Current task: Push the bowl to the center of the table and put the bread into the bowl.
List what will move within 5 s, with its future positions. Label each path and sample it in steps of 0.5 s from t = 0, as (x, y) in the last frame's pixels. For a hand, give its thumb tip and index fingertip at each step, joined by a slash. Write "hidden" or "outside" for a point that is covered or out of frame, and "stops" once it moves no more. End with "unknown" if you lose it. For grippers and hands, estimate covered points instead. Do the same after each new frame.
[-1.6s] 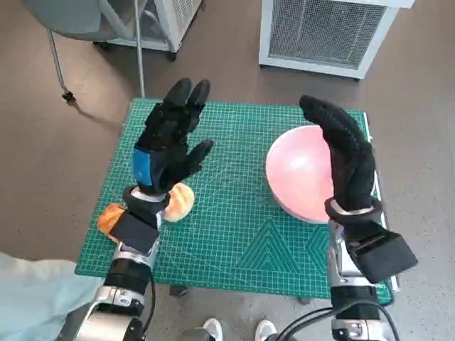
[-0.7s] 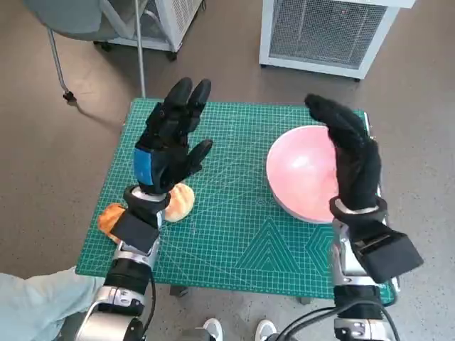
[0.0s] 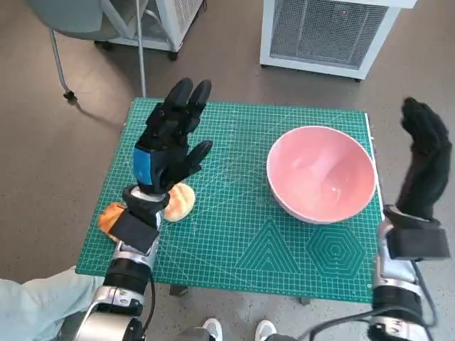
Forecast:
pink bowl: (320, 175) (320, 175) (311, 173) (288, 167) (276, 164) (273, 163) stops
hand on the left: (210, 143)/(208, 82) (211, 143)/(208, 82) (210, 144)/(207, 83) (208, 144)/(205, 83) (202, 144)/(198, 83) (200, 146)/(194, 85) (197, 144)/(192, 84) (199, 145)/(193, 86) (192, 143)/(185, 84) (190, 143)/(183, 85) (163, 155)/(162, 99)
hand on the right: (448, 143)/(409, 101) (441, 152)/(407, 122) (424, 150)/(393, 130) (392, 134)/(359, 119) (380, 118)/(346, 104) (361, 111)/(327, 99) (354, 110)/(319, 100) (351, 109)/(317, 99) (376, 101)/(340, 86) (391, 104)/(355, 85) (392, 137)/(346, 104)

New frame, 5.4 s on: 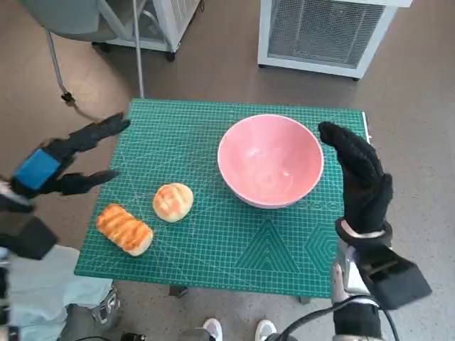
long striped bread: (125, 229) (125, 229) (125, 229) (125, 229) (127, 228) (130, 224) (129, 225) (134, 189) (160, 138) (245, 120) (267, 138)
hand on the left: (117, 174)/(129, 123) (85, 208)/(110, 156) (92, 234)/(124, 183) (108, 246)/(142, 199) (121, 247)/(152, 203) (126, 242)/(153, 208) (124, 243)/(150, 216) (124, 207)/(154, 178) (144, 156)/(181, 125) (228, 141)/(272, 109) (257, 158)/(294, 131)
hand on the right: (388, 176)/(323, 126) (384, 183)/(314, 130) (375, 176)/(308, 128) (376, 176)/(309, 127) (381, 177)/(311, 127) (383, 179)/(312, 128) (385, 180)/(313, 129) (385, 176)/(313, 127) (385, 172)/(313, 124) (388, 171)/(314, 123) (400, 178)/(321, 125)

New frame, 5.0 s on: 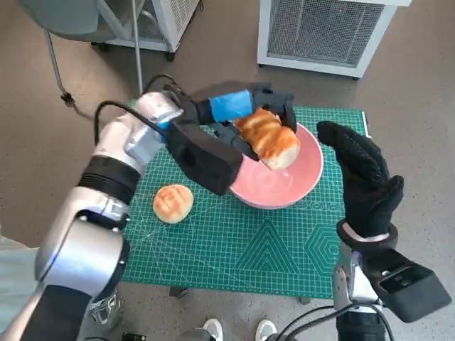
long striped bread: (267, 138) (273, 153) (261, 168) (264, 168) (272, 169) (270, 171) stops
round bread bun: (174, 202) (174, 202) (174, 202) (174, 202) (174, 202) (174, 202) (174, 202) (174, 202) (174, 200) (175, 193) (175, 187)
hand on the left: (257, 158)/(294, 131) (262, 169)/(298, 146) (247, 163)/(291, 133) (216, 160)/(264, 111) (162, 178)/(207, 126) (150, 195)/(195, 148) (158, 206)/(201, 163) (167, 219)/(208, 182) (170, 220)/(208, 188) (171, 211)/(203, 187) (172, 203)/(198, 186)
hand on the right: (400, 178)/(321, 125) (398, 178)/(321, 126) (394, 178)/(318, 125) (395, 178)/(319, 124) (391, 177)/(315, 124) (386, 174)/(311, 124) (385, 172)/(310, 123) (388, 174)/(312, 124) (391, 176)/(314, 125) stops

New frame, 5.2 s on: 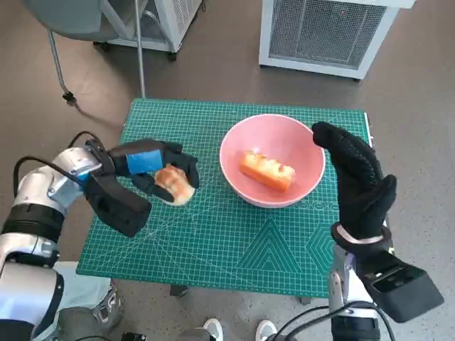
long striped bread: (267, 171) (267, 171) (267, 171) (267, 171) (267, 171) (269, 170) (273, 164) stops
round bread bun: (175, 184) (179, 162) (201, 144) (240, 153) (245, 162) (251, 172) (262, 179) (272, 182) stops
hand on the left: (173, 200)/(196, 186) (177, 179)/(200, 163) (198, 163)/(220, 147) (238, 169)/(263, 153) (240, 173)/(276, 146) (243, 173)/(286, 134) (244, 161)/(280, 107) (226, 113)/(236, 66) (199, 47)/(172, 32) (196, 55)/(165, 40) (205, 62)/(176, 47)
hand on the right: (392, 177)/(316, 126) (392, 177)/(316, 126) (391, 177)/(315, 126) (389, 177)/(313, 127) (391, 179)/(316, 127) (391, 180)/(317, 128) (391, 176)/(318, 124) (414, 155)/(335, 99) (446, 120)/(359, 59) (439, 110)/(355, 52) (445, 105)/(358, 48)

